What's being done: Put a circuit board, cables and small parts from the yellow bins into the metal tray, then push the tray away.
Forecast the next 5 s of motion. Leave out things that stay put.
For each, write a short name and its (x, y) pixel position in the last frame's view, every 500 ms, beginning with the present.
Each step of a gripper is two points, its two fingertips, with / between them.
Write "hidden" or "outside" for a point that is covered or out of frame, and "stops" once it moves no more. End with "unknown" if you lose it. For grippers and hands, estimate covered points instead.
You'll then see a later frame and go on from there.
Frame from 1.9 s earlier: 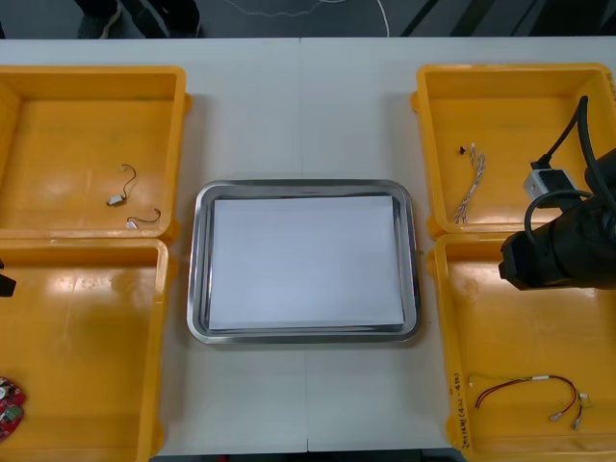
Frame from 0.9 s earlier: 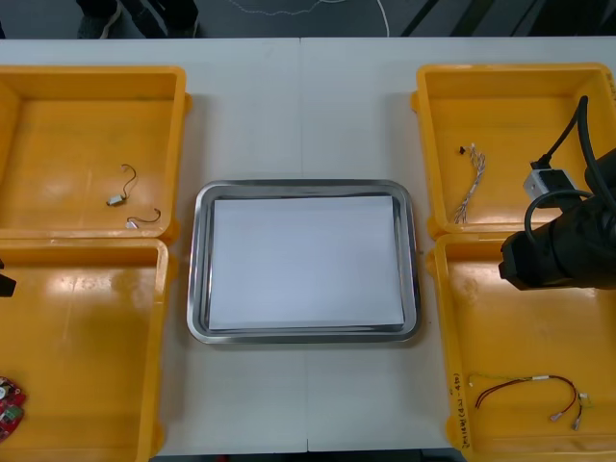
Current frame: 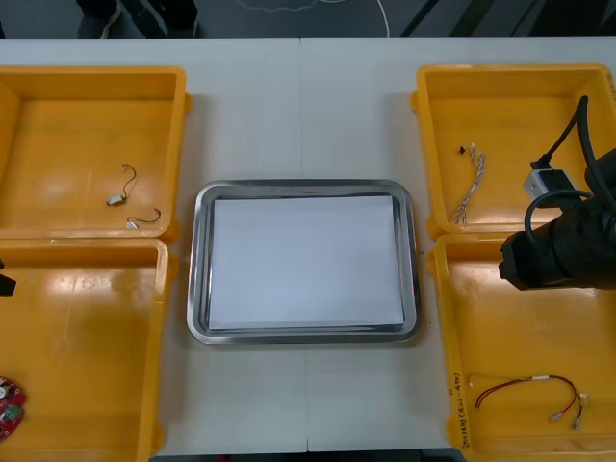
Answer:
robot's left gripper: (16, 288)/outside (16, 288)/outside (16, 288)/outside (16, 288)/outside (16, 289)/outside (9, 299)/outside outside outside (2, 377)/outside (2, 383)/outside (11, 388)/outside
robot's right gripper: (498, 274)/(533, 272) (498, 274)/(533, 272) (498, 274)/(533, 272) (498, 274)/(533, 272) (498, 274)/(533, 272) (503, 281)/(538, 280) (514, 279)/(550, 291) (550, 308)/(582, 335) (561, 311)/(584, 344) (553, 310)/(571, 343) (555, 329)/(574, 363)

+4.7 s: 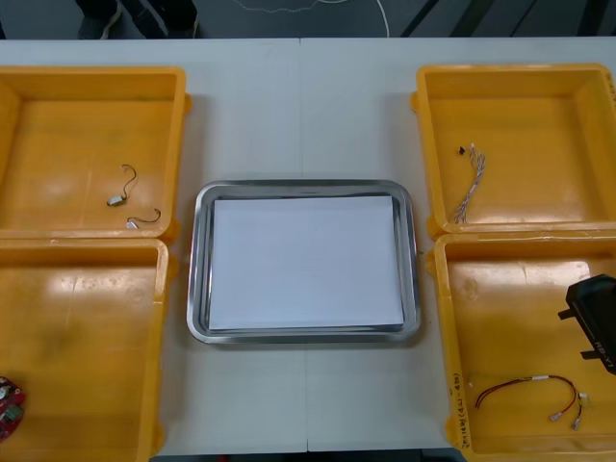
red, black and yellow cable harness: (535, 394) (535, 394) (535, 394) (535, 394) (535, 393) (535, 392) (534, 388) (531, 377) (536, 377) (552, 369) (539, 339)
robot's left gripper: (3, 385)/outside (18, 387)/outside (25, 386)/outside (26, 386)/outside (26, 386)/outside (23, 381)/outside (17, 388)/outside (23, 390)/outside (24, 391)/outside (13, 388)/(5, 383) (15, 384)/(6, 379)
robot's right gripper: (556, 320)/(575, 353) (546, 329)/(562, 363) (533, 345)/(547, 380) (520, 354)/(534, 388) (518, 362)/(529, 395) (515, 358)/(525, 390) (517, 358)/(518, 362) (518, 358)/(518, 360) (524, 362)/(524, 364) (545, 360)/(546, 362) (531, 328)/(532, 329)

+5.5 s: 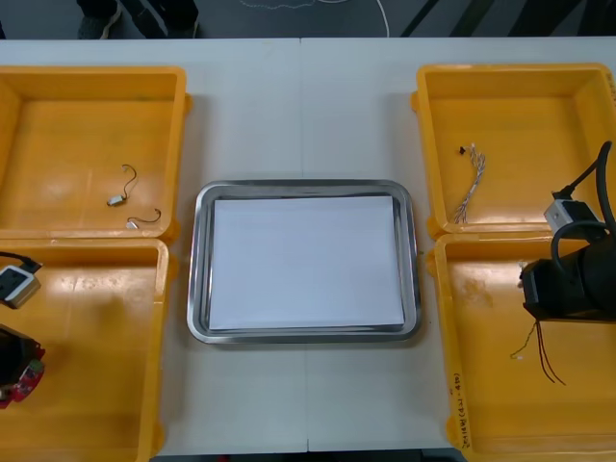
red round circuit board: (13, 374) (35, 360) (38, 367) (43, 369) stops
red, black and yellow cable harness: (538, 321) (501, 292) (479, 296) (471, 292) (470, 289) (469, 290) stops
robot's left gripper: (32, 351)/(23, 346) (56, 335)/(46, 332) (57, 340)/(47, 337) (72, 347)/(45, 338) (66, 332)/(36, 322) (59, 332)/(23, 335) (68, 328)/(33, 346) (80, 329)/(53, 358) (87, 340)/(63, 370) (92, 340)/(70, 370) (92, 340)/(71, 370)
robot's right gripper: (525, 306)/(527, 306) (487, 279)/(489, 278) (459, 284)/(461, 284) (457, 280)/(458, 280) (456, 276)/(457, 276) (454, 277)/(456, 277) stops

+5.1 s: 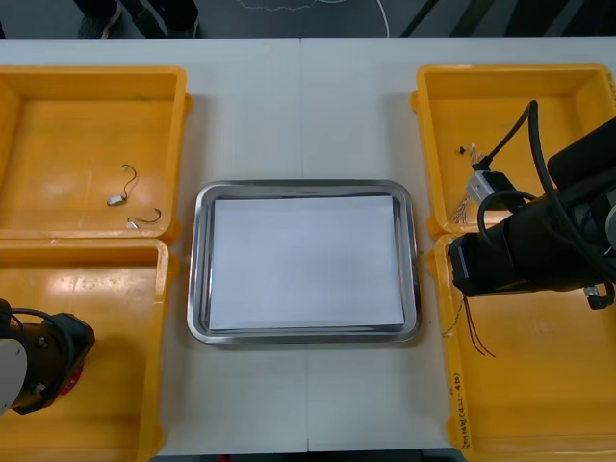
red round circuit board: (48, 369) (48, 368) (45, 362) (38, 345) (28, 308) (39, 266) (105, 233) (182, 230) (228, 251) (248, 276) (250, 285)
robot's left gripper: (92, 340)/(71, 369) (89, 350)/(78, 364) (84, 355)/(81, 358) (65, 366)/(61, 370) (46, 330)/(42, 333) (60, 272)/(56, 275) (131, 257)/(127, 259) (194, 248)/(189, 249) (245, 282)/(241, 282) (255, 311)/(250, 311) (257, 318)/(253, 317)

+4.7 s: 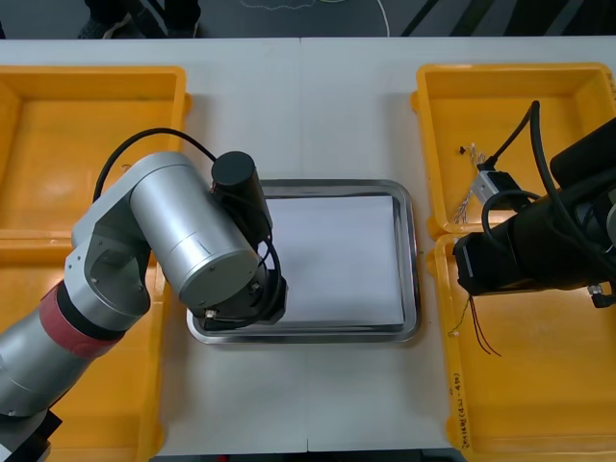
red, black and yellow cable harness: (474, 293) (474, 293) (474, 293) (474, 293) (470, 295) (466, 297) (448, 284) (419, 275) (394, 281) (367, 279) (355, 277)
robot's left gripper: (256, 316)/(251, 315) (261, 317)/(257, 317) (266, 317)/(262, 317) (276, 318)/(247, 315) (276, 280)/(242, 276) (210, 231)/(174, 234) (145, 201)/(108, 208) (84, 190)/(47, 193) (80, 187)/(44, 192) (103, 174)/(70, 179) (118, 180)/(87, 185)
robot's right gripper: (458, 281)/(460, 281) (458, 281)/(460, 281) (458, 281)/(460, 281) (458, 281)/(460, 281) (458, 281)/(460, 281) (451, 284)/(453, 284) (431, 276)/(432, 275) (405, 272)/(406, 271) (379, 280)/(380, 278) (347, 277)/(347, 275) (337, 281)/(337, 279)

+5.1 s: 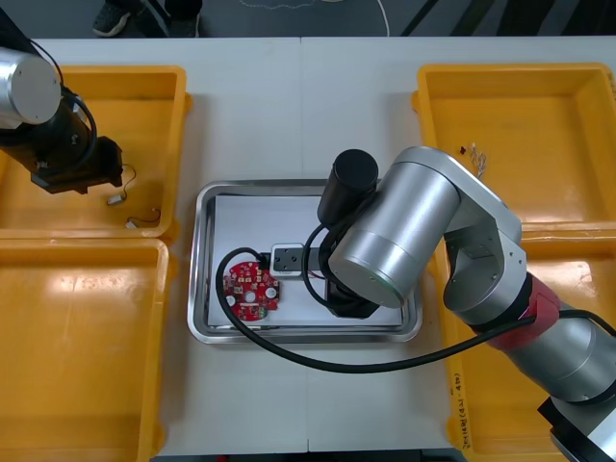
small white part with short wire: (122, 189) (122, 189) (122, 189) (115, 192) (103, 179) (76, 152) (86, 136) (141, 151) (208, 181) (224, 202) (235, 212)
robot's left gripper: (124, 183)/(94, 189) (139, 195)/(110, 201) (137, 197)/(108, 203) (125, 198)/(118, 200) (115, 189)/(109, 190) (90, 149)/(84, 150) (100, 137)/(93, 137) (151, 151)/(145, 154) (216, 185)/(210, 187) (240, 203)/(235, 205) (245, 214)/(240, 215)
robot's right gripper: (336, 282)/(337, 281) (331, 292)/(331, 291) (332, 293)/(332, 291) (335, 299)/(333, 277) (340, 297)/(338, 265) (369, 255)/(372, 223) (396, 210)/(406, 179) (441, 173)/(461, 146) (479, 161)/(503, 139) (498, 160)/(526, 146) (503, 171)/(535, 168)

